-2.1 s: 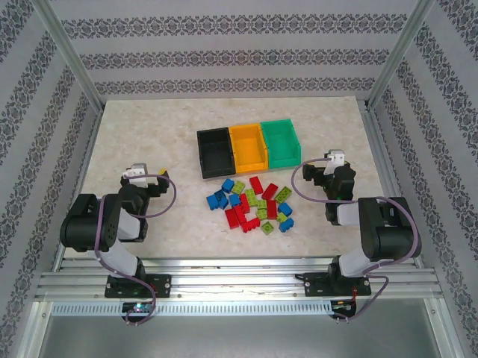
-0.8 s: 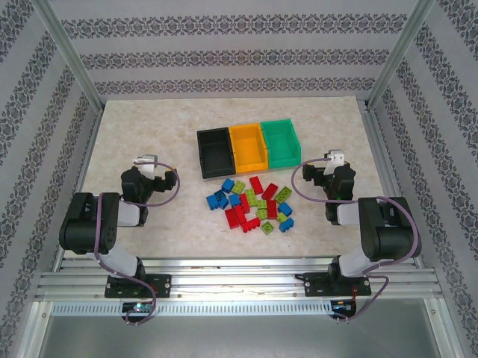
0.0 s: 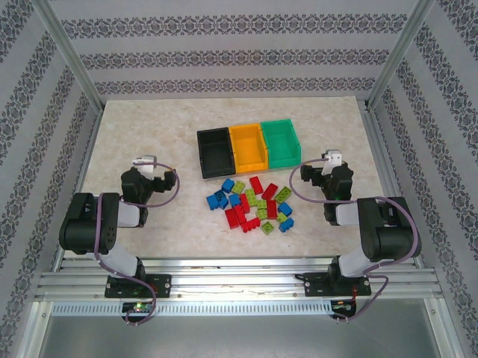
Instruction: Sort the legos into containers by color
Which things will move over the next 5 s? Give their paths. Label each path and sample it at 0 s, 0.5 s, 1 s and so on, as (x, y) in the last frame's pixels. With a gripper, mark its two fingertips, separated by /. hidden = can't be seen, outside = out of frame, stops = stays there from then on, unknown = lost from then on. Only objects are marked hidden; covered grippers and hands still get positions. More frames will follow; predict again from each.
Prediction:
blue lego brick: (213, 202) (213, 202) (213, 202) (213, 202) (211, 203) hidden hidden hidden hidden (217, 152) (217, 152)
robot's left gripper: (146, 166)/(170, 168) (129, 160)/(155, 157) (171, 179)/(192, 176) (197, 203)/(217, 203) (205, 198)/(219, 199) (199, 204)/(213, 204) (203, 204)/(211, 205) (212, 170)/(219, 170) (208, 160)/(217, 161) (200, 158)/(213, 159) (191, 157)/(204, 158)
robot's right gripper: (307, 162)/(332, 161) (320, 152)/(346, 157) (290, 167)/(311, 174) (280, 175)/(303, 179) (281, 176)/(304, 179) (281, 176)/(304, 179) (280, 176)/(304, 179) (280, 177)/(304, 180) (280, 177)/(304, 180) (279, 176)/(302, 179) (273, 177)/(287, 178)

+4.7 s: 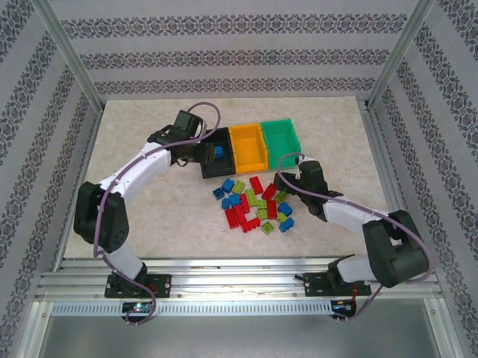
red lego brick: (270, 192) (269, 192) (268, 192) (268, 192) (270, 191) (271, 191) (271, 192) (262, 166) (249, 152) (245, 154) (244, 154)
robot's left gripper: (196, 154)/(209, 155) (192, 158)/(205, 159) (191, 163)/(203, 163) (193, 167)/(205, 167) (192, 166)/(204, 166) stops
robot's right gripper: (278, 177)/(297, 178) (270, 179)/(282, 180) (263, 188)/(275, 188) (270, 189)/(283, 189) (263, 187)/(278, 186) (266, 189)/(281, 188) (266, 191)/(274, 190) (260, 169)/(266, 169) (245, 145)/(257, 143) (253, 172)/(265, 170) (251, 183)/(262, 180)

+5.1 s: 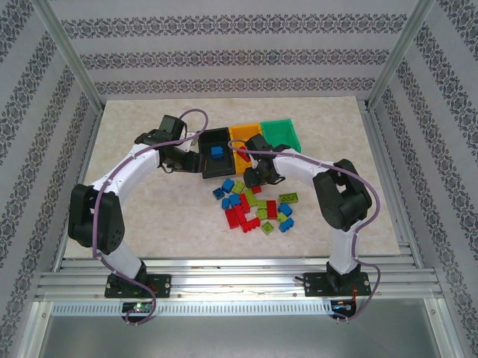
red lego brick: (255, 185) (254, 184) (254, 175) (250, 157) (248, 150) (248, 148) (248, 148) (248, 148) (248, 148) hidden hidden
robot's left gripper: (189, 167)/(202, 168) (189, 167)/(202, 168) (189, 167)/(202, 168) (189, 167)/(201, 168) (189, 167)/(201, 168) (185, 167)/(197, 168) (185, 167)/(198, 169) (183, 167)/(196, 168) (183, 167)/(196, 168) (180, 165)/(192, 165) (179, 165)/(192, 165)
robot's right gripper: (250, 183)/(261, 180) (249, 186)/(257, 184) (249, 173)/(256, 171) (243, 139)/(253, 137) (242, 179)/(252, 175) (228, 187)/(238, 182) (223, 186)/(235, 180) (222, 187)/(234, 181) (223, 186)/(233, 181) (219, 173)/(229, 168) (214, 159)/(225, 156)

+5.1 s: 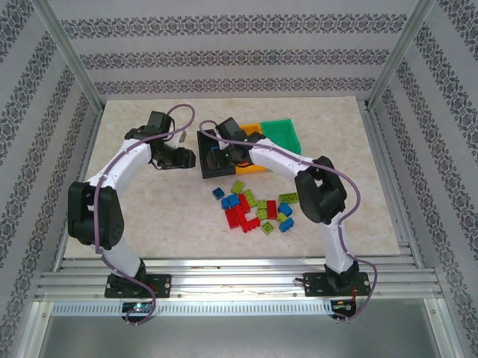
blue lego brick: hidden (226, 187) (226, 190) (226, 190) hidden hidden hidden hidden hidden (223, 158) (222, 158)
small blue lego brick: (219, 193) (216, 195) (214, 198) (214, 198) (214, 198) (214, 198) (214, 198) (214, 198) (215, 212) (215, 221) hidden
robot's right gripper: (213, 162)/(225, 159) (220, 163)/(232, 160) (220, 183)/(232, 178) (220, 189)/(230, 183) (220, 184)/(228, 180) (218, 185)/(230, 179) (215, 188)/(227, 181) (210, 192)/(225, 184) (213, 190)/(222, 185) (213, 160)/(225, 156) (220, 161)/(235, 157)

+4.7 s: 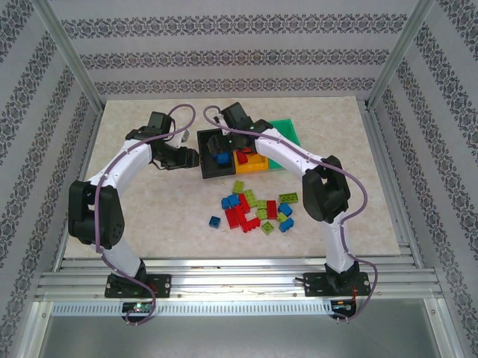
small blue lego brick: (214, 222) hidden hidden hidden hidden hidden hidden hidden hidden (208, 153) hidden
red lego brick: (232, 219) (232, 219) (232, 219) (232, 219) (232, 219) (233, 220) (234, 224) (235, 227) stops
robot's left gripper: (185, 165)/(197, 164) (187, 165)/(199, 164) (207, 195)/(219, 197) (206, 219)/(219, 224) (209, 220)/(219, 224) (206, 210)/(221, 216) (210, 207)/(223, 211) (211, 202)/(218, 204) (201, 152)/(209, 153) (200, 150)/(214, 150) (213, 184)/(226, 187)
robot's right gripper: (213, 147)/(228, 143) (231, 165)/(246, 161) (260, 182)/(275, 180) (258, 177)/(273, 175) stops

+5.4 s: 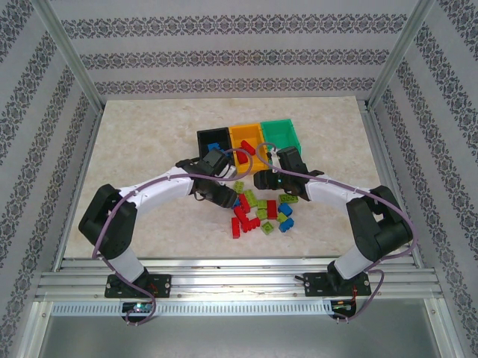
robot's left gripper: (218, 195)/(231, 201) (217, 201)/(228, 210) (222, 197)/(231, 206) (220, 197)/(226, 203) (209, 158)/(217, 161) (206, 143)/(214, 145) (201, 140)/(214, 143) (211, 161)/(224, 163) (226, 184)/(238, 186) (234, 193)/(246, 196) (230, 193)/(244, 197)

